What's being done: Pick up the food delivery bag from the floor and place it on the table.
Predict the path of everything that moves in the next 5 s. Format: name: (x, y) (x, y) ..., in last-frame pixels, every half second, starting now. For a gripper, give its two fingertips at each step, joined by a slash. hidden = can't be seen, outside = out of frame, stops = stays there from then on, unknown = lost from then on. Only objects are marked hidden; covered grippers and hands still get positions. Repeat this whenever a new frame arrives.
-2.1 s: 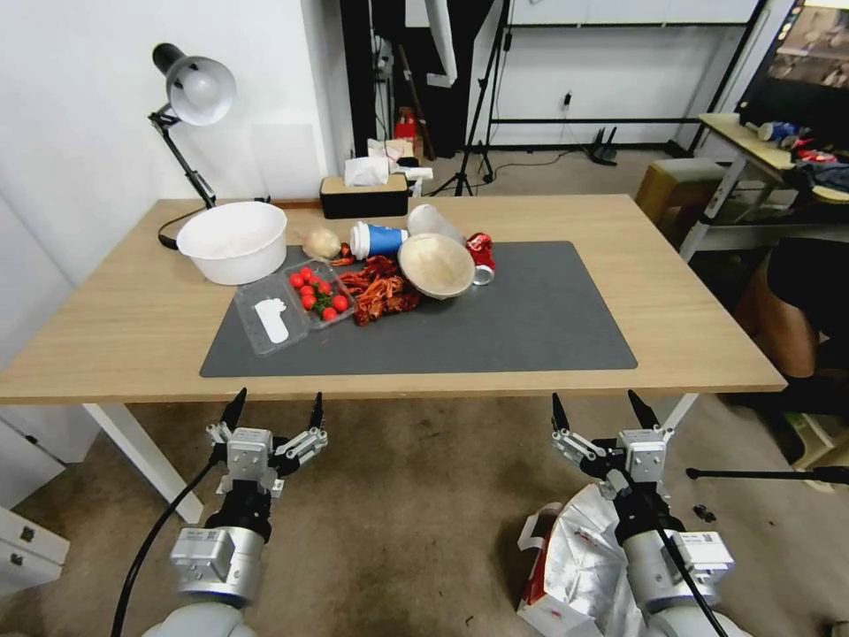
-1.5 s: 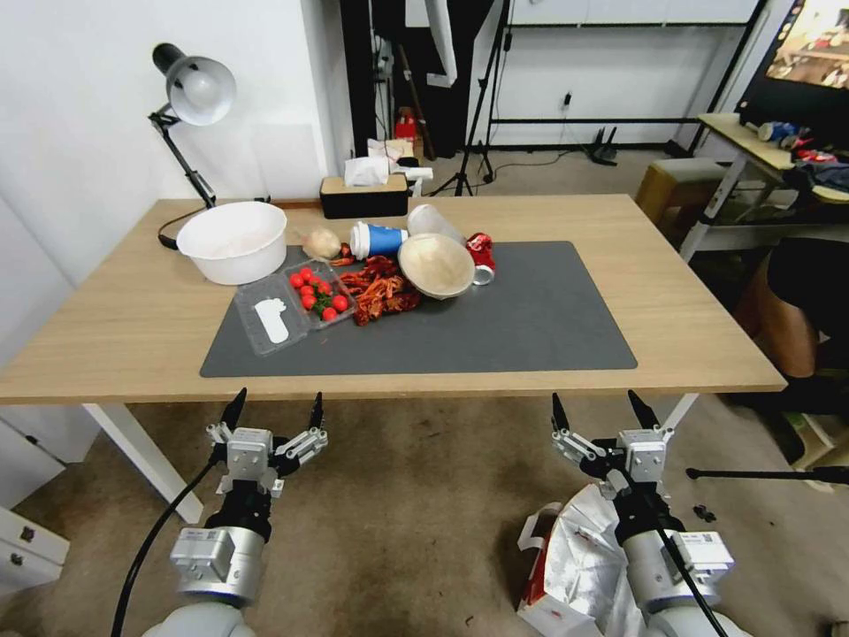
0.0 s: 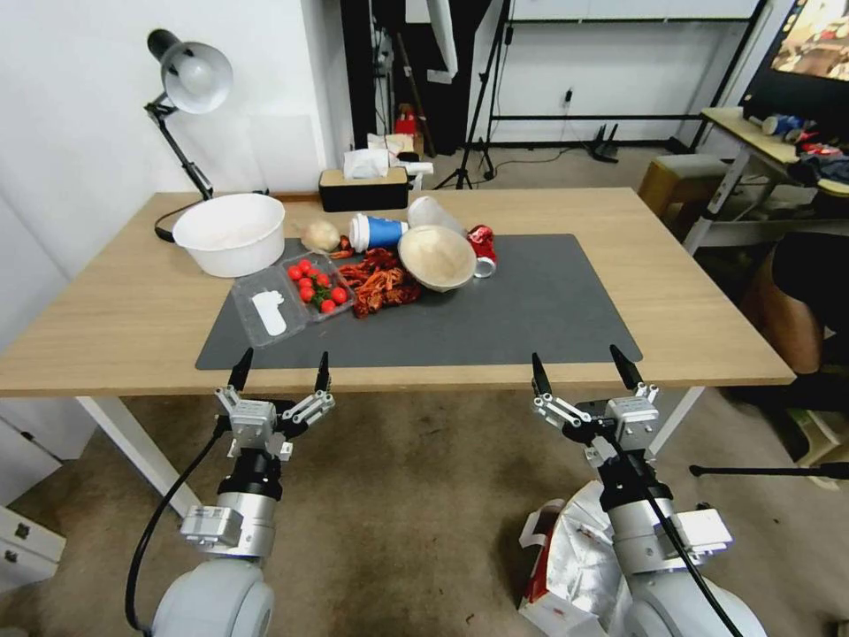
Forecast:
red and white food delivery bag: (600, 568) (603, 566) (606, 564) (610, 561) (614, 560) (618, 557) (624, 555) (628, 553) (632, 551) (636, 549) (640, 548)

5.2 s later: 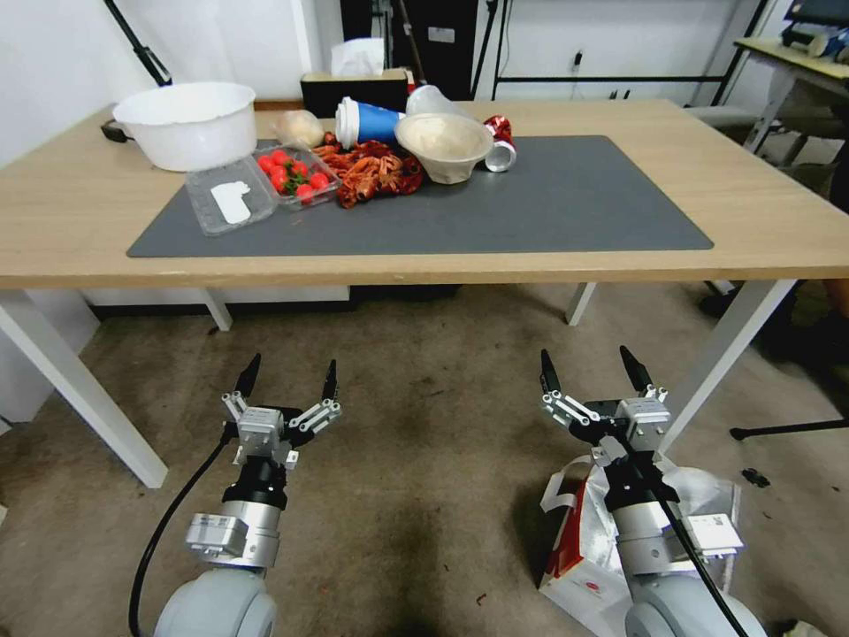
red and white food delivery bag: (642, 547) (646, 545) (651, 542) (656, 539) (662, 535) (667, 532) stops
robot's left gripper: (263, 355)/(335, 361) (263, 356)/(335, 362) (263, 355)/(335, 361) (264, 354)/(336, 361) (265, 354)/(337, 361) (267, 356)/(338, 362) (268, 356)/(339, 362) (268, 351)/(340, 359) (259, 355)/(330, 362) (255, 364)/(324, 369) (257, 369)/(324, 374)
robot's right gripper: (622, 348)/(546, 352) (624, 348)/(548, 351) (624, 348)/(549, 351) (626, 347)/(550, 351) (627, 347)/(551, 350) (627, 349)/(551, 351) (628, 349)/(552, 350) (682, 336)/(603, 332) (788, 361)/(700, 355) (840, 393)/(748, 381) outside/(769, 414)

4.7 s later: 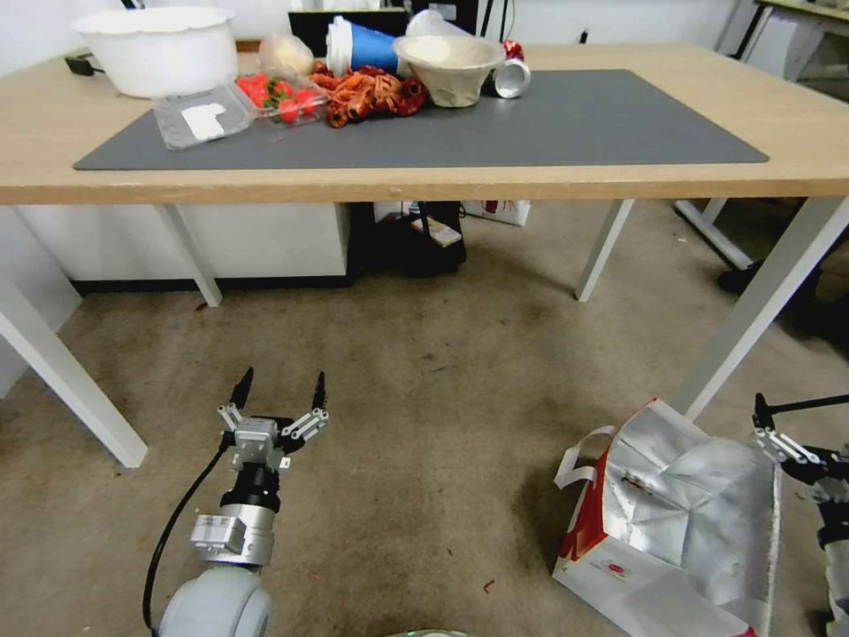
red and white food delivery bag: (671, 528) (671, 528) (671, 528) (671, 529) (672, 530) (672, 530) (669, 526) (656, 519) (646, 520) (637, 523) (621, 508)
robot's right gripper: outside/(763, 399) outside/(778, 429) outside/(768, 448) (816, 475)/(744, 454) (784, 475)/(751, 465) (767, 472)/(767, 472) (765, 466)/(765, 466) (746, 450)/(746, 450) (715, 413)/(714, 413) (687, 388)/(686, 388) (666, 369)/(666, 369)

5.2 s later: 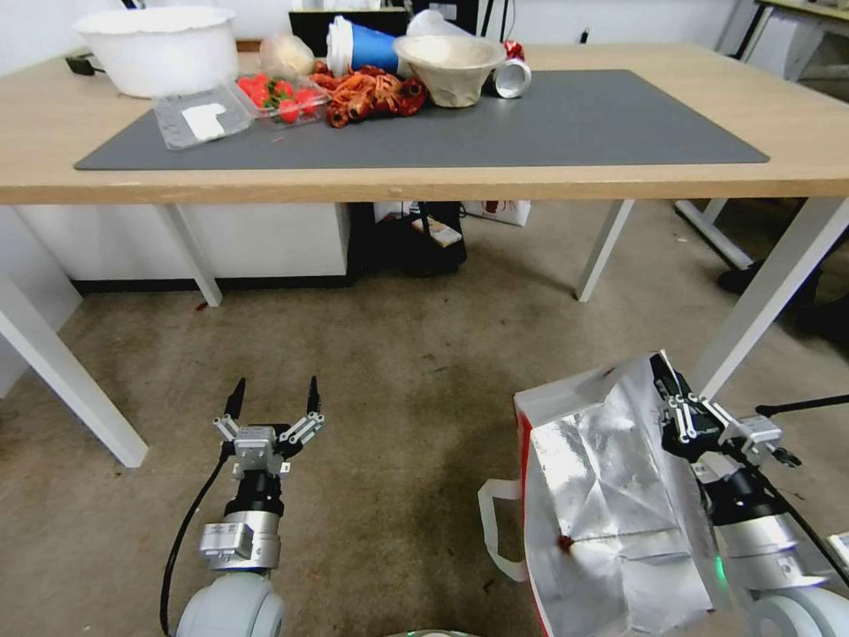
red and white food delivery bag: (614, 502) (594, 483) (580, 481) (566, 480) (552, 478) (556, 484) (557, 491) (558, 498) (559, 504) (561, 509) (564, 512)
robot's right gripper: (657, 359)/(656, 359) (641, 332)/(640, 332) (617, 311)/(617, 311) (610, 312)/(610, 312) (622, 316)/(622, 317) (624, 322)/(624, 323) (626, 327)/(626, 327) (629, 336)/(629, 337) (635, 345)/(635, 345) stops

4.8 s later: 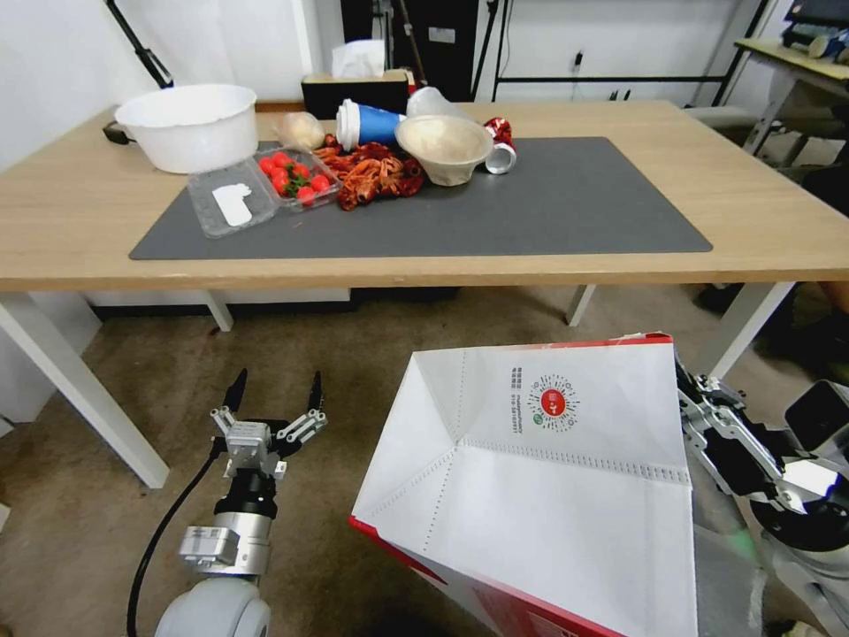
red and white food delivery bag: (562, 511) (565, 514) (565, 515) (566, 520) (565, 523) (564, 524) (556, 526) (549, 527) (547, 528) stops
robot's right gripper: (638, 350)/(638, 350) (641, 354)/(641, 354) (641, 356)/(641, 356) (642, 364)/(642, 364) (641, 366)/(641, 366) (638, 369)/(638, 369) (631, 372)/(631, 372) (624, 373)/(624, 374) (621, 376)/(621, 376) (617, 379)/(617, 380) (616, 382)/(616, 382)

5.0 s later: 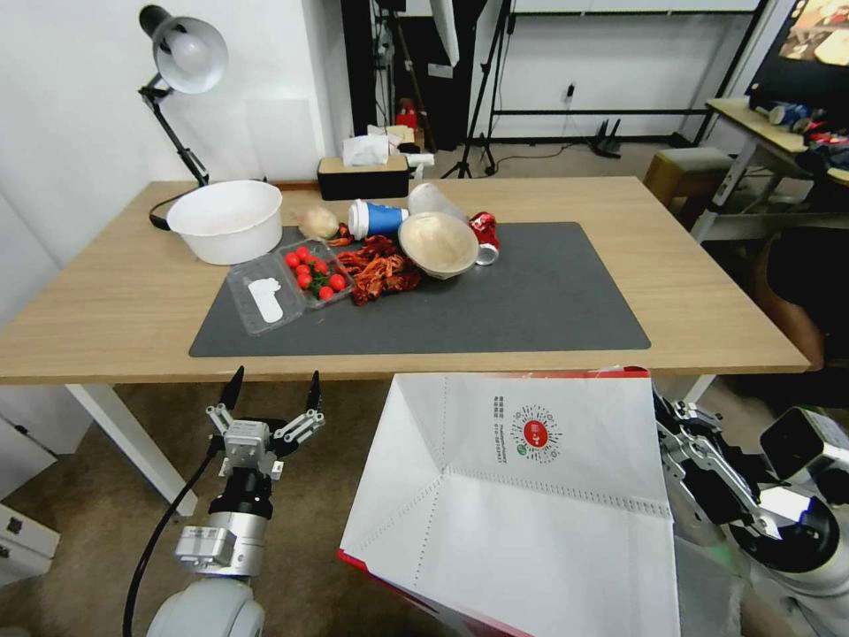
red and white food delivery bag: (544, 533) (536, 528) (547, 480) (569, 403) (594, 343) (629, 284) (650, 260) (653, 257) (662, 242) (671, 232) (682, 230)
robot's left gripper: (246, 367)/(318, 372) (242, 368)/(315, 372) (244, 368)/(315, 372) (251, 369)/(321, 375) (255, 371)/(325, 378) (259, 374)/(329, 381) (263, 377)/(333, 385) (266, 380)/(335, 388) (269, 382)/(337, 390) stops
robot's right gripper: (616, 382)/(616, 382) (618, 374)/(618, 374) (649, 314)/(649, 315) (707, 211)/(707, 212) (741, 124)/(741, 124) (796, 46)/(796, 46) (806, 36)/(806, 36) (792, 83)/(792, 83) (814, 92)/(813, 92) (816, 95)/(816, 95) (826, 93)/(826, 93)

